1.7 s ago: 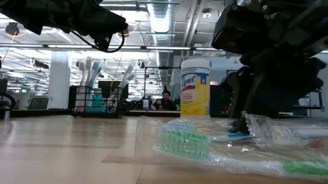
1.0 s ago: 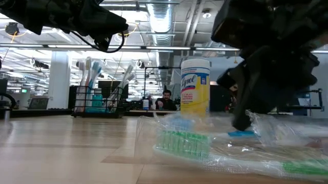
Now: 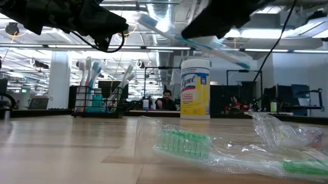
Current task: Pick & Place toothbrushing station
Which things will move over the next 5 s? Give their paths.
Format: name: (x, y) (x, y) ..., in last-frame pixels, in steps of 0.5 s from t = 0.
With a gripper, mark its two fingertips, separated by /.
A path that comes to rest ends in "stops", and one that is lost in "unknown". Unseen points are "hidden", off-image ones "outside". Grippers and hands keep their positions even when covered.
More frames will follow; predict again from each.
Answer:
blue wrapped toothbrush: (194, 44) (180, 31) (166, 18) (159, 15) (157, 17) (156, 18) (155, 26) (140, 34) (121, 42) (115, 51) (117, 57)
robot's left gripper: (127, 26)/(125, 23) (128, 22)/(126, 19) (132, 9)/(129, 1) (142, 7)/outside (144, 2)/outside outside (143, 5)/(143, 4) (132, 14)/(132, 14) (117, 28)/(117, 28) (112, 36)/(112, 36) (114, 42)/(114, 42)
robot's right gripper: (182, 39)/(182, 39) (162, 21)/(162, 21) (152, 2)/(152, 2) (150, 2)/(150, 2) (150, 4)/(150, 4) (150, 6)/(150, 6) (151, 14)/(152, 15) (152, 23)/(156, 26) (153, 25)/(156, 28) stops

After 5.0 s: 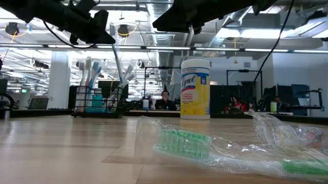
blue wrapped toothbrush: (117, 57) (116, 60) (115, 62) (114, 64) (116, 72) (117, 81) (117, 83) (117, 86) stops
robot's left gripper: (114, 42)/(114, 42) (112, 47)/(112, 47) (113, 50)/(113, 50) (113, 49)/(113, 49) (116, 56)/(116, 56) (118, 66)/(118, 66) (118, 75)/(118, 75) (117, 73)/(119, 73) (115, 60)/(120, 59) (123, 40)/(125, 37) (128, 35)/(129, 30)
robot's right gripper: (153, 26)/(157, 29) (153, 27)/(157, 30) (153, 27)/(157, 30) (154, 28)/(157, 30) (154, 28)/(157, 30) (154, 28)/(157, 30) (154, 29)/(157, 31) (154, 29)/(157, 32) (154, 30)/(157, 32) (156, 29)/(158, 31) (190, 58)/(185, 61)

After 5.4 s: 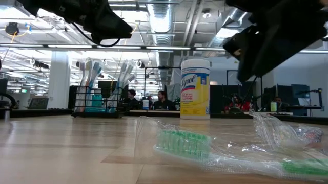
orange wrapped toothbrush: (295, 136) (295, 136) (295, 136) (295, 139) (289, 132) (255, 111) (215, 78) (183, 45) (176, 41) (168, 37) (161, 25)
robot's left gripper: (131, 36)/(132, 31) (131, 35)/(132, 30) (131, 35)/(132, 30) (131, 35)/(132, 30) (131, 36)/(132, 31) (131, 36)/(132, 31) (131, 36)/(132, 31) (131, 36)/(132, 31) (131, 36)/(132, 31) (131, 36)/(131, 31) (134, 28)/(134, 22)
robot's right gripper: (252, 79)/(239, 83) (293, 90)/(270, 95) (307, 131)/(279, 130) (308, 151)/(282, 147) (295, 146)/(295, 146) (237, 111)/(237, 111) (186, 55)/(186, 55) (166, 26)/(166, 26) (153, 18)/(153, 18) (153, 15)/(153, 15) outside

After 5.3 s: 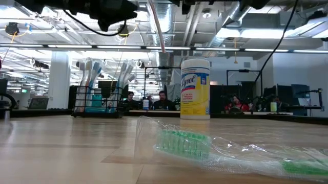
orange wrapped toothbrush: (156, 18) (155, 14) (154, 15) (152, 19) (151, 22) (137, 26) (125, 32) (119, 46) (114, 58) (118, 67) (118, 78)
robot's left gripper: (137, 15)/(137, 10) outside outside outside (149, 2)/(149, 2) (138, 6)/(138, 6) (126, 21)/(127, 21) (118, 41)/(118, 41) (116, 46)/(116, 46) (120, 56)/(120, 56) (122, 67)/(122, 67)
robot's right gripper: outside outside outside outside outside (150, 13)/(151, 13) (149, 11)/(151, 16) (148, 5)/(149, 10) (148, 7)/(149, 12) (148, 9)/(149, 13) (148, 9)/(150, 14)

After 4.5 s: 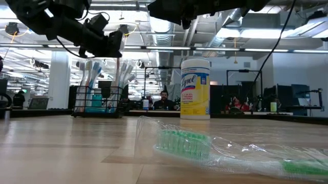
orange wrapped toothbrush: (118, 67) (118, 78) (116, 84) (114, 87) stops
robot's left gripper: (120, 56)/(120, 56) (122, 67)/(122, 67) (115, 76)/(117, 76) (114, 72)/(118, 72) (113, 58)/(118, 56) (113, 48)/(117, 47) (119, 36)/(119, 32) stops
robot's right gripper: (148, 9)/(149, 13) (148, 9)/(150, 14) (148, 9)/(150, 14) (148, 9)/(150, 14) (148, 12)/(150, 17) (150, 16)/(151, 20) (176, 33)/(172, 39) (239, 8)/(223, 24) (257, 74)/(235, 84) (267, 101)/(235, 112) (275, 117)/(244, 125)

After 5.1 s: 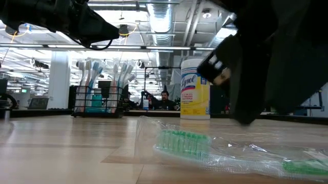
green wrapped toothbrush: (249, 158) (242, 164) (238, 165) (208, 101) (178, 37) (172, 18) (172, 10) (172, 2) (166, 2) (161, 2) (160, 3)
robot's left gripper: (119, 36)/(118, 32) (118, 38)/(118, 34) (119, 42)/(118, 37) (119, 43)/(118, 39) (119, 43)/(118, 39) (119, 43)/(118, 39) (121, 35)/(120, 30) (121, 3)/outside outside outside outside
robot's right gripper: (272, 126)/(242, 132) (267, 166)/(237, 165) (244, 177)/(242, 176) (188, 69)/(188, 69) (129, 16)/(129, 16) outside outside outside outside outside outside

